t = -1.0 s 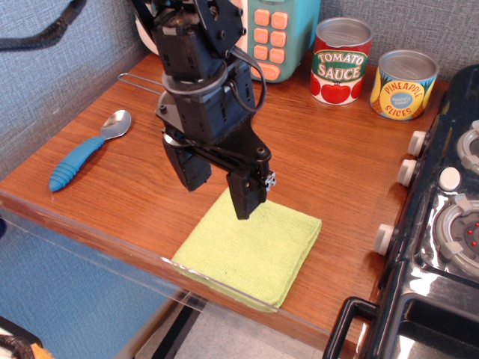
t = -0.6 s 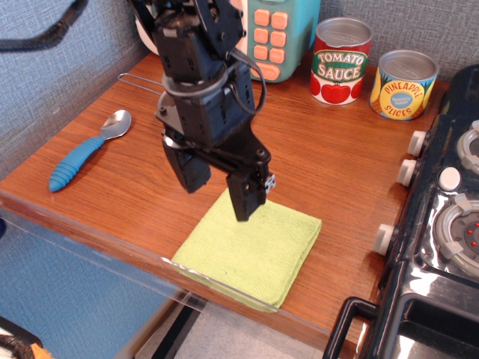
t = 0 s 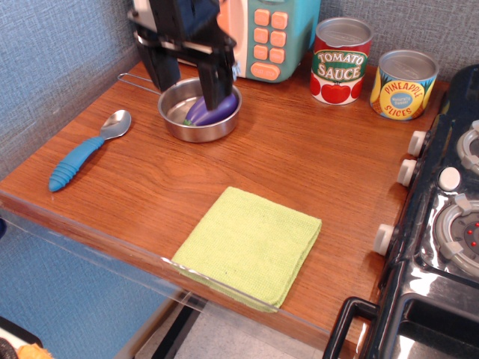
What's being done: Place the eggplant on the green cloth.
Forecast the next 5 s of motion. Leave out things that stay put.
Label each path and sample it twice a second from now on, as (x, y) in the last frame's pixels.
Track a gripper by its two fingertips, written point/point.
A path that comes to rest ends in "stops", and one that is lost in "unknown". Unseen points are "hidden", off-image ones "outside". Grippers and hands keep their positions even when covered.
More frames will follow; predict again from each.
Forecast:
purple toy eggplant: (212, 108) (211, 108) (207, 105) (206, 109) (202, 113) (227, 148) (275, 259) (251, 251) (239, 251) (248, 247) (250, 246)
small steel pan with wire handle: (198, 109) (198, 109) (198, 110) (199, 118) (199, 130) stops
black robot gripper: (166, 90)/(214, 107) (171, 79)/(214, 96) (183, 105)/(220, 121) (185, 109)/(220, 125) (185, 117)/(218, 129) (204, 148)/(246, 167) (251, 254)/(298, 287) (225, 246)/(271, 275) (211, 248)/(256, 274) (208, 215)/(264, 243) (195, 168)/(257, 193)

